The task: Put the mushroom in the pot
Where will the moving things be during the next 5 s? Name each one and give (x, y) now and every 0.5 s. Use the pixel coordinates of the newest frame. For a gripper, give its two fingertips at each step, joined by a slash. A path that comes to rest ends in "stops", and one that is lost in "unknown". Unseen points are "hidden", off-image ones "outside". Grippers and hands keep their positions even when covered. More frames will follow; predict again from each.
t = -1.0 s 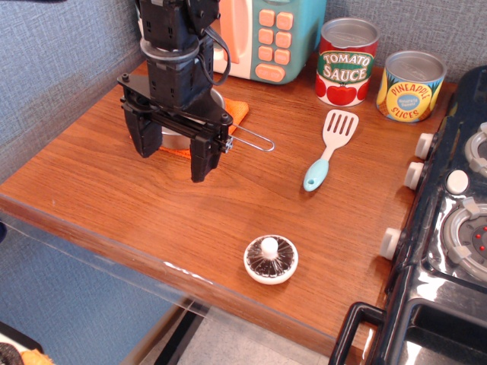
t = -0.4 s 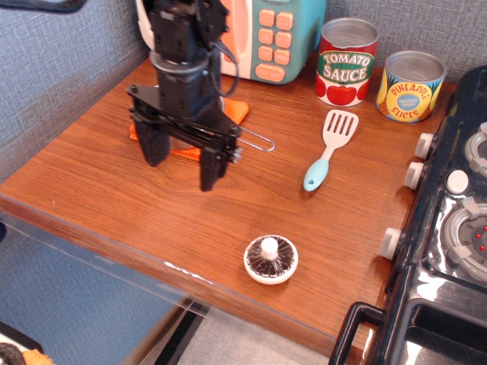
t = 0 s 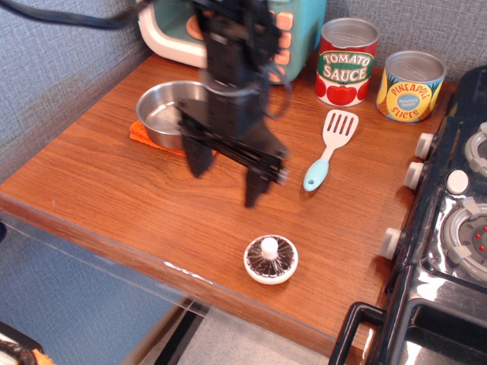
white and brown toy mushroom: (271, 259) (271, 259) (271, 259) (267, 259) (266, 260) (240, 186) (214, 112) (192, 101) (190, 90) (197, 115) (192, 118)
black robot gripper: (198, 176)/(250, 206) (223, 205)/(276, 239) (248, 234)/(301, 271) (235, 251)/(289, 286) (233, 260)/(288, 294) (209, 189)/(264, 215) (186, 117)/(240, 136) (166, 108)/(216, 122) (164, 99)/(213, 111) (164, 103)/(214, 118) (170, 101)/(224, 116)

